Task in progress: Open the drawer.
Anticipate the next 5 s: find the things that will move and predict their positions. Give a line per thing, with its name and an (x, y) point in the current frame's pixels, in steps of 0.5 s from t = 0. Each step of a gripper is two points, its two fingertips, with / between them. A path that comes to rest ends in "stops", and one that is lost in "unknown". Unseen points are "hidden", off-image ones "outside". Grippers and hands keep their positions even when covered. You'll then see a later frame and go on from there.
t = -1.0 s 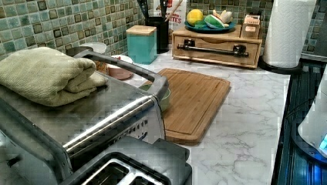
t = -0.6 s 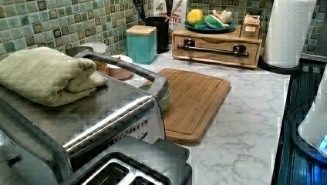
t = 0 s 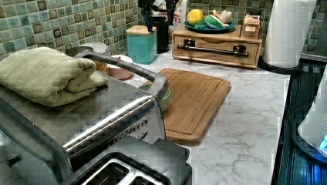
black robot gripper: (151, 32)/(170, 25) (173, 30)/(183, 24) (185, 30)/(192, 22) (192, 35)/(198, 27) (197, 49)/(202, 39) (201, 54)/(206, 44) (205, 54)/(212, 45) (200, 55)/(206, 45) (204, 68)/(209, 57) (205, 68)/(210, 57) (200, 72)/(206, 61)

